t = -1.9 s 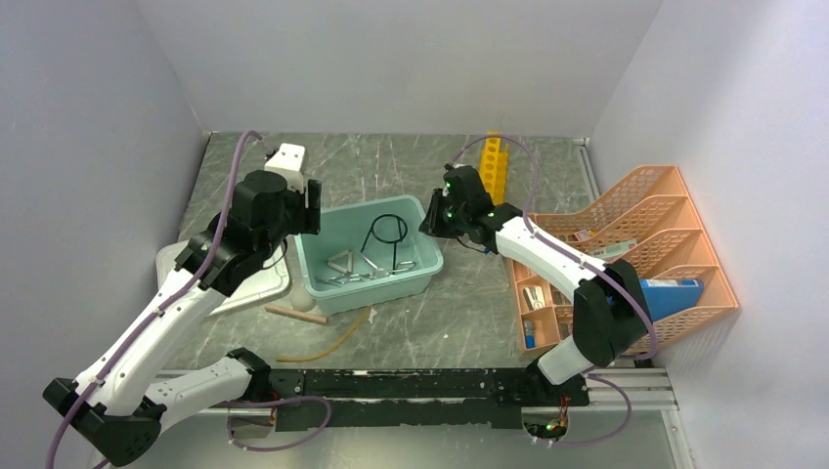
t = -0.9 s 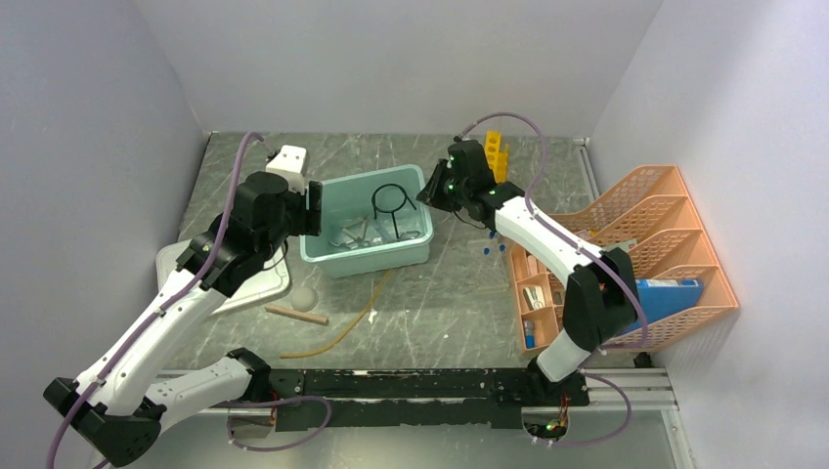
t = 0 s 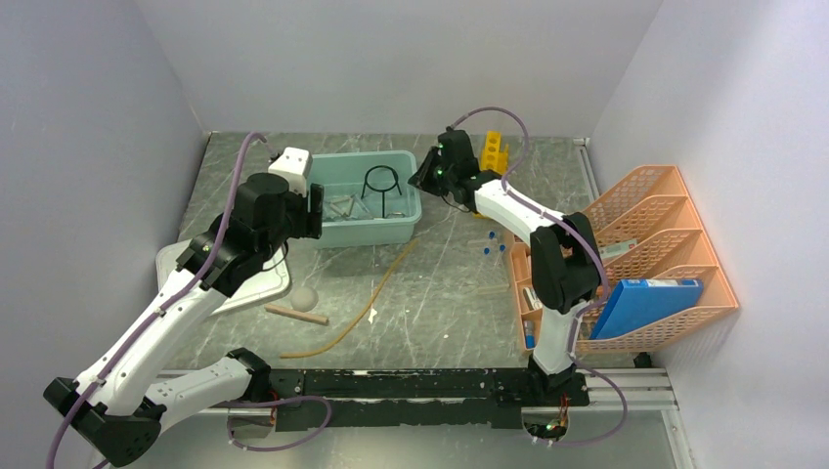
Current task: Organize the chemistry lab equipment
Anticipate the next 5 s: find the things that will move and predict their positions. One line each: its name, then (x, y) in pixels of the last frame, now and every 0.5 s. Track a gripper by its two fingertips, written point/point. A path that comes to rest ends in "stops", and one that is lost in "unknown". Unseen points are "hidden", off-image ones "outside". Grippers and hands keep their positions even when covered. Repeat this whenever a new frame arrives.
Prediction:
tan rubber tubing: (361, 314) (361, 314) (361, 314) (361, 314) (361, 314) (361, 314) (363, 312) (371, 305) (384, 285) (389, 281) (395, 278)
robot's left gripper: (291, 204)/(322, 210) (319, 225)/(348, 238) (354, 275)/(375, 288) (358, 296)/(375, 305) (359, 305)/(372, 311) (363, 307)/(369, 310) (368, 310)/(368, 310) (384, 294)/(384, 294) (395, 273)/(395, 273) (404, 264)/(404, 264) (412, 262)/(413, 262)
robot's right gripper: (411, 182)/(415, 183) (412, 169)/(432, 177) (429, 186)/(451, 192) (437, 196)/(461, 200) (441, 197)/(466, 201) (442, 200)/(467, 204) (444, 200)/(470, 204) (443, 227)/(466, 227) (423, 255)/(437, 239) (394, 275)/(411, 239) (389, 275)/(410, 234)

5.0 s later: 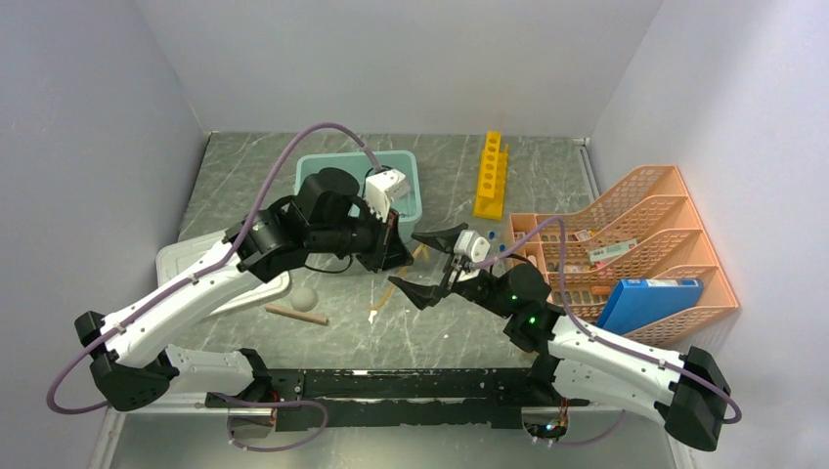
tan rubber tubing: (395, 277) (402, 266) (401, 254) (391, 241) (380, 228) (350, 175) (364, 201) (367, 211) stops
robot's left gripper: (413, 260)/(413, 261) (415, 249)/(415, 249) (412, 233)/(412, 233) (394, 219)/(404, 224) (343, 194)/(367, 205) (279, 199)/(308, 209) (276, 216)/(305, 226) (277, 222)/(306, 233) (278, 222)/(307, 234) (283, 232)/(311, 242) (295, 255)/(327, 260)
robot's right gripper: (389, 275)/(410, 235) (384, 278)/(403, 240) (383, 260)/(390, 248) (386, 248)/(386, 248) (369, 219)/(369, 219) (352, 183)/(352, 183) (351, 192)/(351, 192) (362, 218)/(362, 213) (355, 218)/(357, 196) (356, 214)/(363, 189) (372, 204)/(392, 177)

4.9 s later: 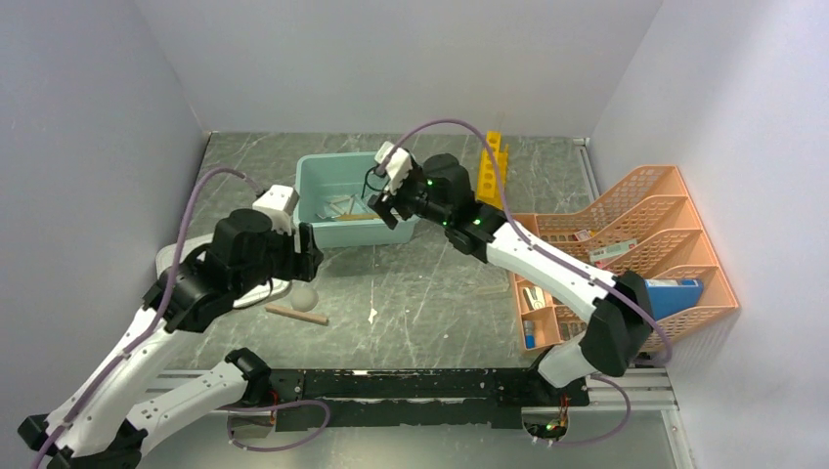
round whitish dish: (303, 297) (303, 297) (303, 297) hidden hidden hidden (308, 298) (311, 298) (316, 299) stops
robot's left gripper: (292, 248)/(322, 254) (293, 271)/(332, 270) (291, 284)/(329, 279) (287, 296)/(323, 289) (287, 300)/(321, 292) (288, 302)/(320, 294) (293, 298)/(316, 292) (303, 297)/(325, 292) (314, 290)/(326, 287) (306, 293)/(335, 289) (312, 295)/(342, 296)
robot's right gripper: (368, 204)/(387, 176) (381, 217)/(404, 190) (385, 230)/(407, 202) (382, 236)/(403, 208) (380, 240)/(400, 213) (380, 240)/(400, 213) (380, 240)/(400, 213) (385, 246)/(406, 221) (390, 262)/(411, 241) (392, 267)/(413, 247) (394, 268)/(415, 247)

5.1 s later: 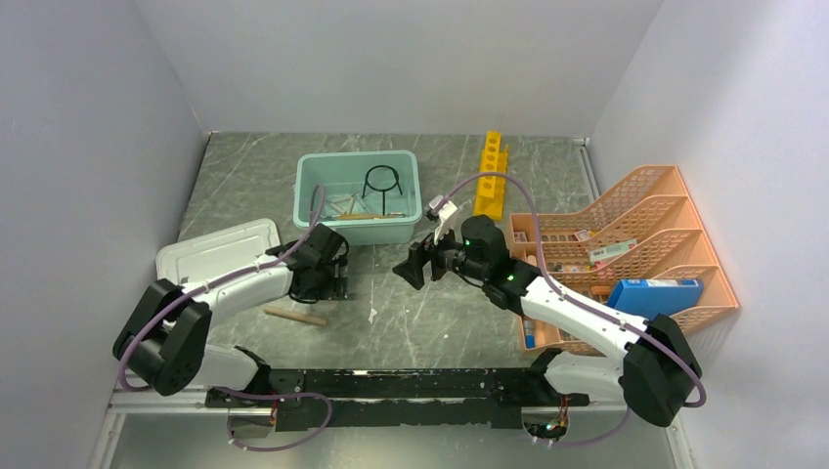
round whitish dish: (321, 299) (321, 299) (324, 299) (326, 298) (328, 298) (329, 298) (333, 298) (335, 298) (337, 302) (343, 311) (377, 324)
robot's left gripper: (311, 296)/(341, 296) (309, 299)/(339, 300) (312, 298)/(340, 300) (315, 298)/(338, 299) (325, 294)/(339, 294) (319, 290)/(340, 290) (307, 278)/(332, 275) (294, 257)/(323, 251) stops
robot's right gripper: (394, 268)/(415, 247) (394, 269)/(416, 248) (394, 269)/(416, 248) (394, 269)/(416, 248) (397, 281)/(417, 263) (391, 287)/(409, 273) (362, 302)/(375, 290) (333, 285)/(342, 278) (322, 288)/(330, 283) (331, 303)/(338, 297) (373, 321)/(380, 312)

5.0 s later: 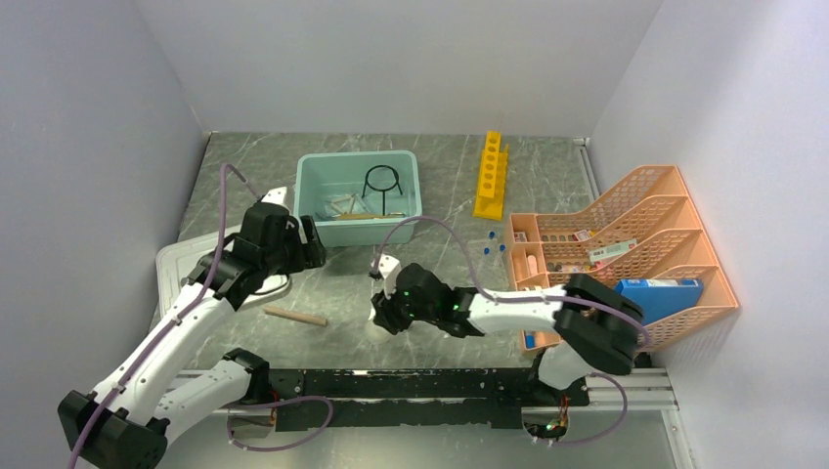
robot's right gripper: (374, 321)/(382, 311) (376, 321)/(395, 298) (367, 338)/(390, 315) (368, 341)/(392, 321) (368, 341)/(390, 323) (369, 340)/(389, 324) (373, 336)/(386, 326) (360, 338)/(385, 319) (361, 336)/(387, 318) stops

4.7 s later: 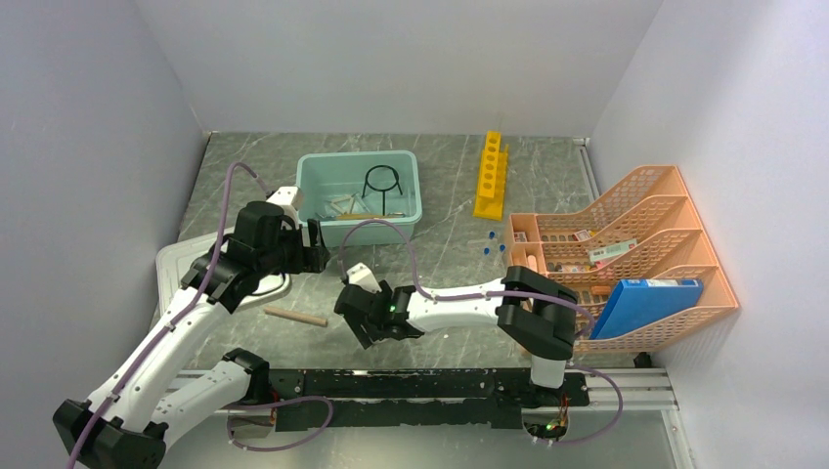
robot's left gripper: (297, 253)/(328, 254) (297, 253)/(328, 254) (298, 253)/(329, 255) (305, 259)/(335, 260) (313, 266)/(342, 268) (323, 279)/(349, 281) (355, 316)/(373, 318) (381, 331)/(383, 331) (386, 348)/(386, 348) (380, 347)/(381, 348) (365, 342)/(369, 343)
robot's right gripper: (366, 334)/(388, 318) (367, 334)/(387, 320) (371, 336)/(390, 322) (377, 335)/(393, 324) (381, 349)/(391, 340) (395, 373)/(404, 363) (401, 358)/(413, 351) (409, 351)/(415, 348) (409, 350)/(415, 347) (401, 361)/(413, 354) (390, 371)/(409, 363)

